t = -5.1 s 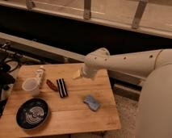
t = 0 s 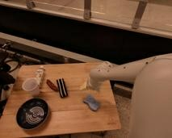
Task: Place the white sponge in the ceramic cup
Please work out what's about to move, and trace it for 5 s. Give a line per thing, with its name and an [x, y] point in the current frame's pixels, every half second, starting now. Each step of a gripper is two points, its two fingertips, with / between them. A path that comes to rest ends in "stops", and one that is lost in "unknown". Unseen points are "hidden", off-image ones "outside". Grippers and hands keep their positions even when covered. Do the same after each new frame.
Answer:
blue sponge: [92, 103] [92, 102] [92, 102] [92, 101] [92, 101] [92, 101] [91, 100] [91, 100] [91, 99] stops
robot's right gripper: [81, 90]/[98, 92] [81, 91]/[98, 93] [81, 92]/[98, 93] [80, 93]/[97, 94] [81, 94]/[98, 94] [82, 97]/[99, 97] [84, 97]/[98, 98] [89, 98]/[93, 98] [89, 97]/[91, 97] [88, 94]/[90, 94] [88, 93]/[90, 92]

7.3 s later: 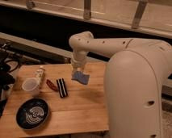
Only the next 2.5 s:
blue sponge: [80, 78] [83, 78] [86, 77] [83, 75] [80, 73] [77, 72]
robot's right gripper: [75, 74]/[78, 73] [73, 75]/[83, 72] [74, 75]/[87, 71] [79, 73]/[82, 72] [78, 72]/[79, 71] [75, 66]/[76, 66]

